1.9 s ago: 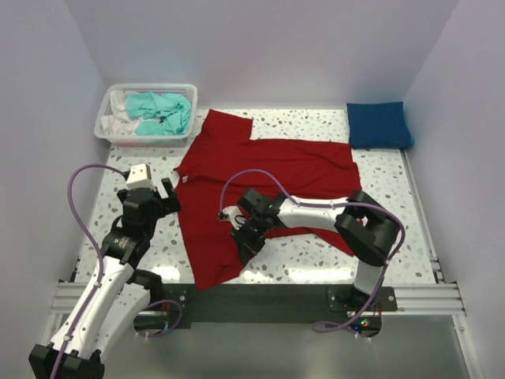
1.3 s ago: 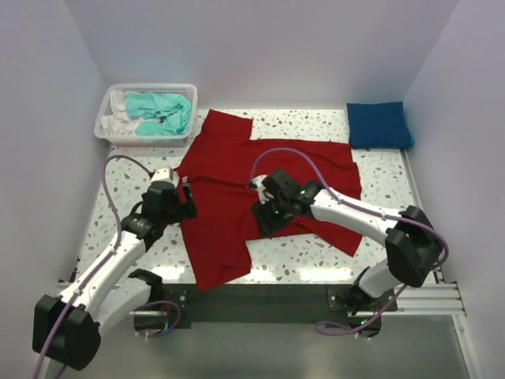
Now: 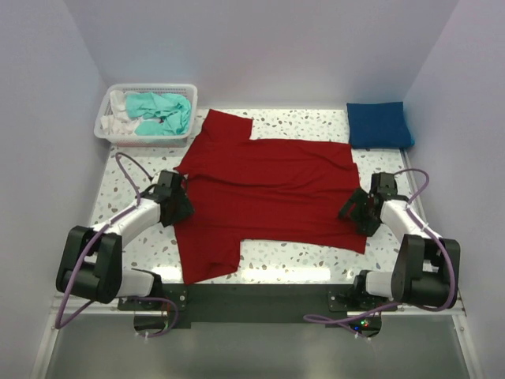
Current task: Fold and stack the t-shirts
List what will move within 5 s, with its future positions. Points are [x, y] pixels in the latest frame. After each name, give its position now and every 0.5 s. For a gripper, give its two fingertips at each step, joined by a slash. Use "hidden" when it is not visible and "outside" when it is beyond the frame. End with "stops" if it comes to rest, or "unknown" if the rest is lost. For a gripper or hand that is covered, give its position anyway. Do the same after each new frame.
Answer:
robot's left gripper: [174, 221]/[189, 213] [169, 219]/[189, 210] [173, 202]/[194, 194] [183, 203]/[204, 198] [189, 186]/[211, 181] [178, 193]/[196, 187] [175, 215]/[188, 210] [177, 217]/[187, 213] [177, 214]/[188, 210] [179, 216]/[187, 213] [182, 214]/[183, 214]
robot's right gripper: [340, 217]/[356, 230] [346, 216]/[365, 228] [320, 204]/[340, 210] [319, 202]/[340, 207] [327, 182]/[348, 187] [325, 186]/[346, 191] [329, 208]/[351, 212] [332, 213]/[354, 218] [333, 214]/[355, 219] [334, 215]/[356, 220] [342, 225]/[363, 234]

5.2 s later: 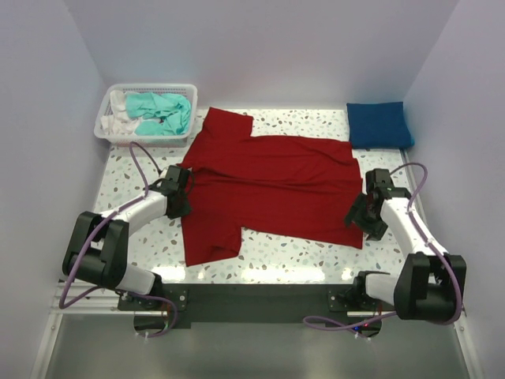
red t-shirt: [265, 187] [265, 188] [265, 188] [264, 189] [262, 189] [261, 189] [261, 184] [261, 180] stops
robot's left gripper: [182, 214]/[182, 214] [181, 214]/[182, 214] [181, 214]/[181, 214] [177, 217]/[177, 217] [171, 216]/[171, 216] [163, 220]/[164, 220] [164, 212]/[164, 212] [165, 207]/[165, 207] [172, 197]/[172, 197] [172, 197]/[172, 197] [159, 213]/[159, 213]
robot's right gripper: [348, 227]/[366, 238] [349, 244]/[360, 252] [351, 245]/[355, 249] [355, 244]/[355, 244] [362, 241]/[362, 241] [367, 241]/[367, 241] [368, 226]/[368, 226] [366, 213]/[366, 213] [362, 202]/[362, 202] [358, 203]/[358, 203] [359, 224]/[359, 224]

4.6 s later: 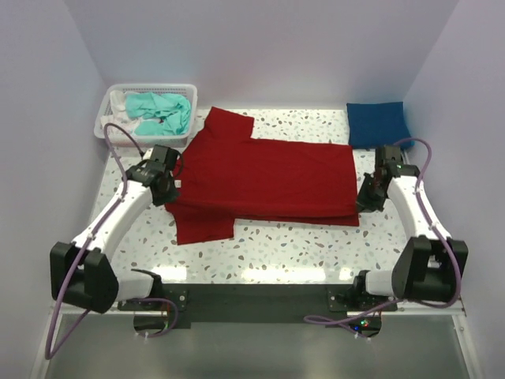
robot's left gripper: [168, 200]/[168, 200] [158, 218]/[158, 218] [157, 220]/[158, 220] [166, 210]/[166, 210] [171, 208]/[171, 208] [173, 208]/[173, 208] [173, 193]/[173, 193] [176, 193]/[177, 193] [167, 192]/[182, 186] [177, 225]/[195, 222] [189, 233]/[196, 232]
robot's right gripper: [358, 210]/[358, 210] [358, 230]/[358, 230] [357, 233]/[357, 233] [353, 219]/[353, 219] [349, 215]/[349, 215] [348, 215]/[348, 215] [351, 207]/[351, 207] [350, 205]/[350, 205] [345, 198]/[358, 205] [325, 203]/[346, 209] [324, 216]/[344, 221]

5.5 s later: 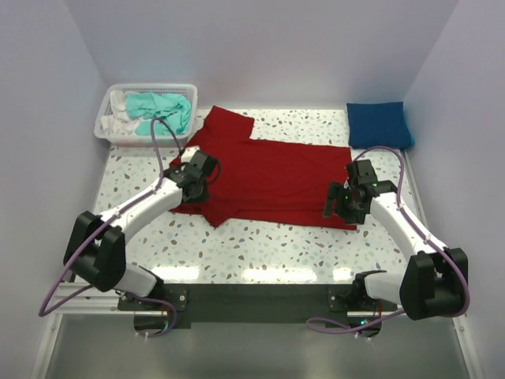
robot's left gripper: [198, 197]/[198, 197] [200, 161]/[200, 161] [199, 159]/[204, 158] [179, 173]/[196, 168] [157, 207]/[172, 200] [162, 207]/[173, 201] [163, 208]/[163, 207] [159, 217]/[160, 216] [149, 228]/[158, 222] [164, 211]/[175, 205] [172, 217]/[182, 211]
robot's right gripper: [323, 216]/[343, 221] [318, 207]/[337, 212] [315, 209]/[334, 213] [318, 204]/[337, 209] [320, 207]/[337, 214] [321, 210]/[338, 217] [324, 209]/[340, 218] [326, 209]/[342, 219] [333, 214]/[351, 223] [328, 218]/[344, 228] [336, 221]/[353, 232]

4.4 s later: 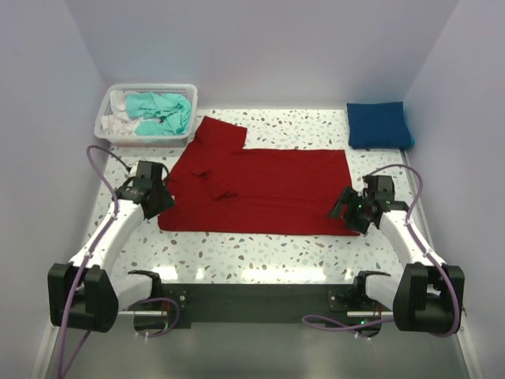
robot's left gripper: [158, 212]/[169, 205] [172, 218]/[182, 213] [175, 213]/[185, 208] [173, 223]/[183, 217] [172, 217]/[190, 204] [197, 206]/[208, 196] [209, 206]/[217, 198] [218, 198]/[218, 197] [224, 179]/[225, 179] [235, 175]/[236, 175] [241, 176]/[247, 177]
robot's right gripper: [328, 216]/[344, 226] [336, 226]/[353, 237] [331, 202]/[346, 213] [336, 211]/[352, 222] [324, 212]/[340, 221] [316, 215]/[332, 222] [316, 216]/[333, 222] stops

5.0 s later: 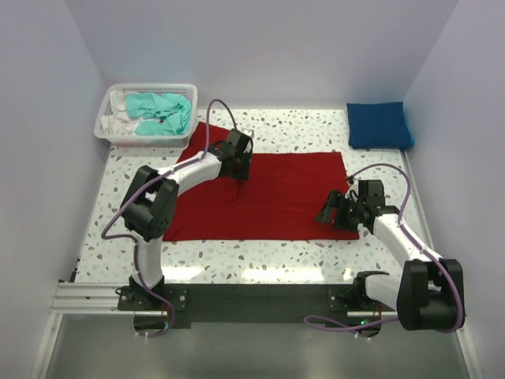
red t-shirt: [254, 190] [254, 190] [254, 190] [254, 190] [254, 190] [254, 190] [254, 190] [256, 192] [264, 207] [267, 211] [267, 211]
robot's left gripper: [241, 176]/[248, 176] [229, 180]/[232, 180] [231, 189]/[233, 189] [237, 183]/[240, 183] [242, 184]/[245, 183] [216, 164]/[224, 161] [184, 190]/[192, 187] [186, 210]/[194, 208] [196, 228]/[204, 226] [187, 186]/[196, 184] [186, 169]/[194, 167]
robot's right gripper: [315, 219]/[332, 225] [313, 220]/[329, 226] [313, 221]/[329, 227] [313, 221]/[329, 227] [313, 221]/[329, 227] [313, 220]/[329, 227] [315, 199]/[332, 207] [327, 206]/[342, 217] [346, 222]/[362, 237] [348, 189]/[365, 201] [334, 190]/[351, 198]

